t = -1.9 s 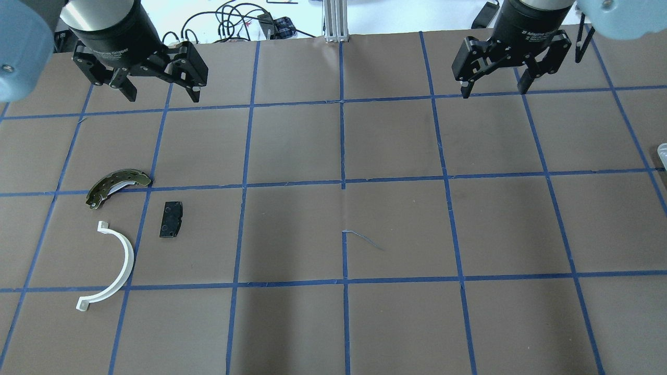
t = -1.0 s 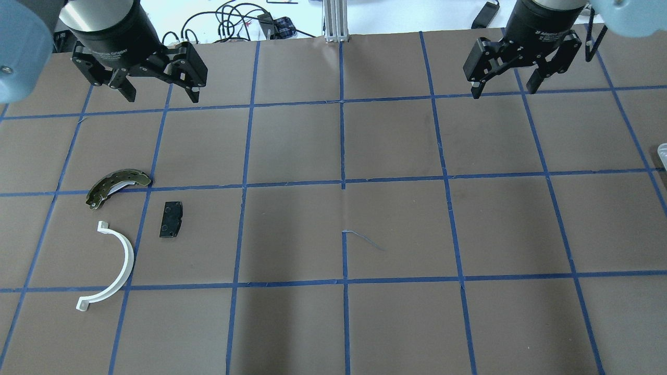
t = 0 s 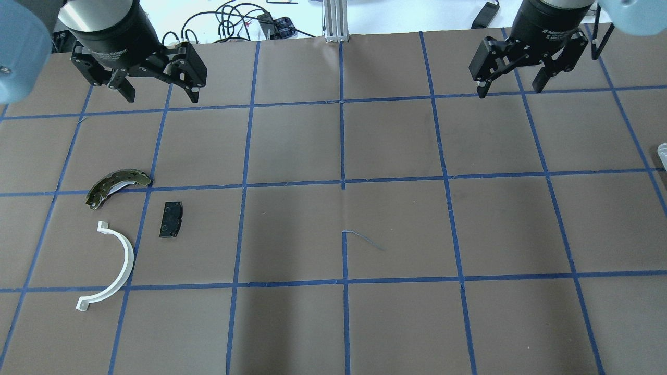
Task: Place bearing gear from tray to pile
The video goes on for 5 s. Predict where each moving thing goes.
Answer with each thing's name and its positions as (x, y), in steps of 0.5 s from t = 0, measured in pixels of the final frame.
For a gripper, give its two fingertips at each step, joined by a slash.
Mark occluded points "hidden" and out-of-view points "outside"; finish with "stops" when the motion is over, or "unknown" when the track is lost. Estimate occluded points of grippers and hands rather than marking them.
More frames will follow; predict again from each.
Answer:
robot's right gripper: (483, 94)/(535, 89) (540, 95)/(588, 84) (647, 122)/outside outside outside outside outside outside outside outside outside

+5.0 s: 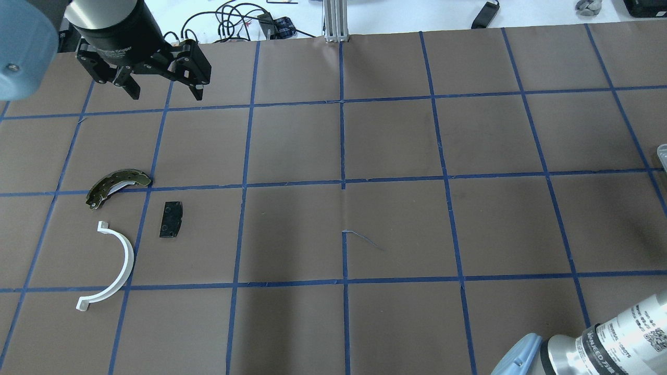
small black bearing gear: hidden hidden hidden hidden hidden hidden (515, 121) (414, 152) (313, 183) (271, 210) (269, 216)
robot's left gripper: (141, 95)/(198, 95) (141, 95)/(198, 95) (141, 94)/(198, 95) (141, 94)/(198, 94) (139, 94)/(197, 94) (139, 90)/(196, 91) (139, 89)/(197, 91) (139, 91)/(197, 93) (138, 94)/(196, 95) (143, 101)/(200, 101) (151, 109)/(207, 108)
robot's right gripper: outside outside outside outside outside (642, 137)/(646, 133) (501, 109)/(508, 106) (384, 135)/(392, 133) (304, 176)/(312, 177) (270, 203)/(278, 205) (268, 210)/(275, 211)

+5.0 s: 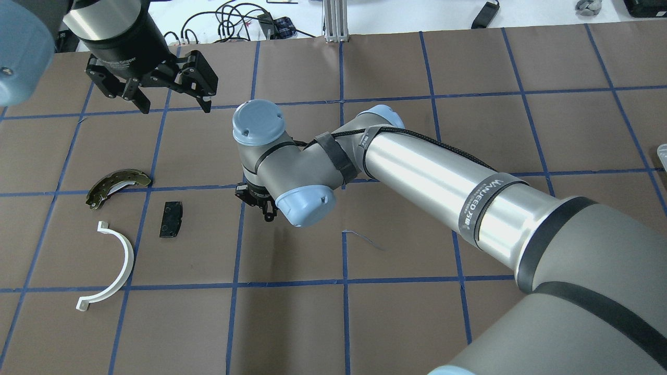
small black bearing gear: (269, 217) (282, 213) (296, 209) (302, 207) stops
robot's left gripper: (151, 109)/(207, 108) (153, 112)/(208, 111) (159, 113)/(213, 111) (166, 122)/(219, 119) (205, 140)/(251, 139) (243, 156)/(285, 157) (263, 174)/(301, 176) (276, 198)/(312, 200) (281, 202)/(317, 204) (284, 203)/(317, 204) (288, 205)/(315, 206)
robot's right gripper: (269, 210)/(277, 211) (293, 200)/(301, 201) (323, 174)/(354, 175) (412, 140)/(455, 138) (546, 143)/(590, 138) (661, 177)/outside outside outside outside outside outside

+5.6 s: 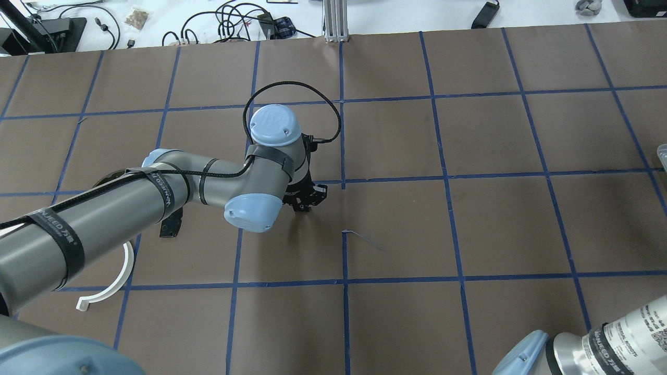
small black bearing gear: (302, 207) (296, 197) (257, 185) (187, 181) (147, 194) (148, 203) (153, 211) stops
small black bearing gear: hidden hidden hidden hidden (520, 125) (438, 157) (349, 192) (334, 202) stops
robot's left gripper: (296, 207)/(308, 207) (296, 195)/(305, 195) (257, 183)/(267, 183) (183, 181)/(192, 182) (143, 193)/(151, 195) (146, 206)/(154, 207) (136, 203)/(159, 207) (141, 189)/(175, 193) (178, 179)/(214, 178) (242, 175)/(280, 169) (307, 187)/(345, 182)
robot's right gripper: outside outside outside (659, 150)/outside (527, 127)/(537, 125) (417, 150)/(428, 149) (347, 190)/(357, 191) (332, 204)/(342, 204) (336, 188)/(368, 187) (396, 158)/(436, 150) (438, 128)/(488, 118)

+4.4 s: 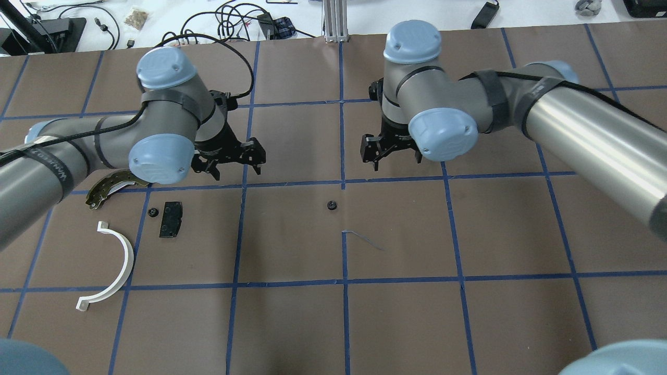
small black bearing gear: (331, 205) (331, 205) (331, 205) (331, 205) (331, 205) (335, 205) (318, 193) (250, 191) (173, 203) (148, 214) (146, 219)
robot's left gripper: (219, 177)/(256, 171) (294, 181)/(332, 176) (320, 199)/(357, 196) (322, 205)/(356, 202) (323, 206)/(353, 204) (333, 207)/(343, 206) (316, 194)/(325, 193) (248, 190)/(258, 191) (167, 203)/(176, 205) (142, 215)/(151, 217) (144, 220)/(153, 221)
robot's right gripper: (376, 166)/(415, 160) (432, 135)/(478, 125) (449, 114)/(502, 107) (461, 111)/(518, 110) (460, 112)/(518, 111) (462, 117)/(522, 116) (465, 123)/(525, 122) (467, 120)/(527, 120) stops

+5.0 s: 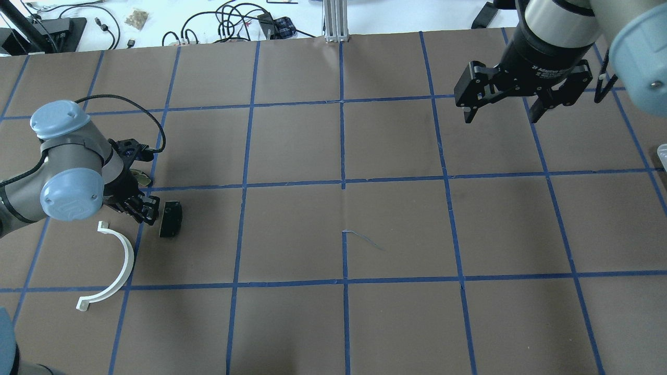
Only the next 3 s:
robot's left gripper: (144, 220)/(153, 221) (129, 213)/(160, 218) (132, 166)/(171, 169) (169, 112)/(218, 112) (175, 124)/(228, 122) (172, 128)/(227, 126) (171, 117)/(225, 115)

